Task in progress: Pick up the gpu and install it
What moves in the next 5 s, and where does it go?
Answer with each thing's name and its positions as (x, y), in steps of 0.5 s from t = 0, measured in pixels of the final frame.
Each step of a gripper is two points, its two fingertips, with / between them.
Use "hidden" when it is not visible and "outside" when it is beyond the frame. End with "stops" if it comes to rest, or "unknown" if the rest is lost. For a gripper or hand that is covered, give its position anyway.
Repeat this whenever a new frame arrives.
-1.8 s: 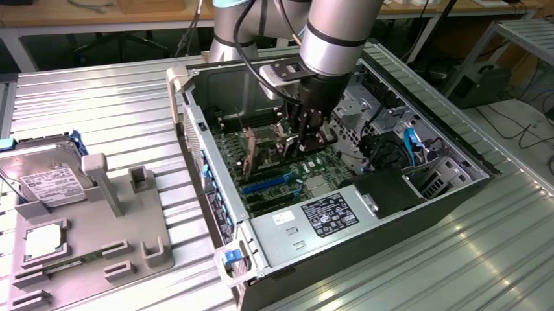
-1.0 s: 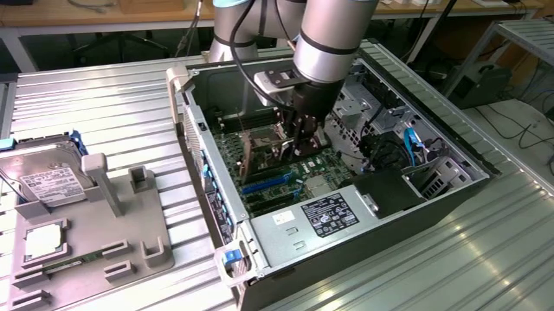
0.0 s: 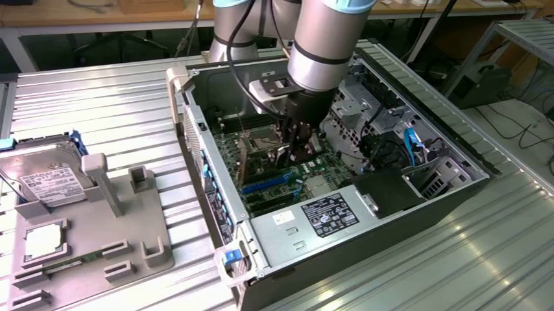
graphics card: (279, 162) (275, 164) (273, 166) (271, 167) (269, 168) (267, 169) (266, 170) stops
gripper: (286, 155)/(290, 162) (281, 157)/(286, 165) (277, 159)/(282, 166) (276, 160)/(280, 168) (274, 162)/(278, 169) (274, 164)/(279, 171) (271, 165)/(276, 173) (269, 167)/(273, 174) (267, 167)/(272, 175) stops

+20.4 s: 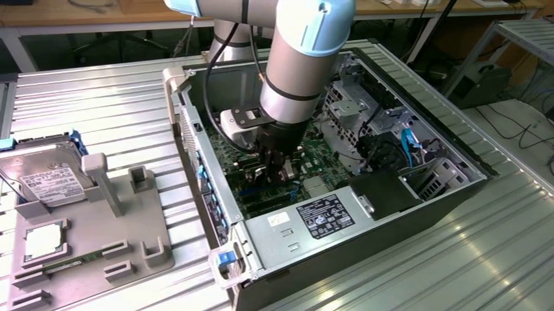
gripper: (261, 175)/(265, 183) (261, 175)/(265, 183) (261, 177)/(265, 185) (261, 177)/(265, 185) (261, 177)/(265, 185) (261, 173)/(266, 185) (262, 166)/(268, 177) (264, 158)/(269, 169) (264, 154)/(270, 166) (265, 156)/(269, 164) (267, 160)/(267, 160)

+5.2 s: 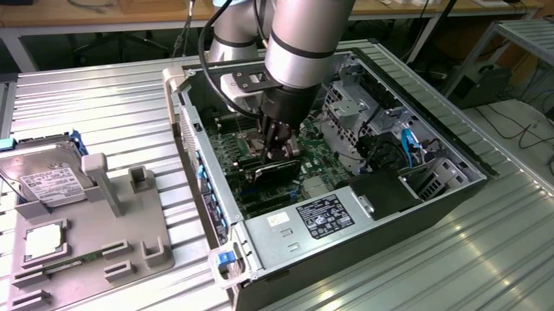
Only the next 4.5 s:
gripper: (267, 160)/(267, 160) (267, 160)/(267, 160) (265, 161)/(265, 161) (255, 163)/(255, 164) (247, 166)/(247, 166) (242, 165)/(242, 165) (239, 166)/(239, 166) (236, 171)/(236, 171) stops

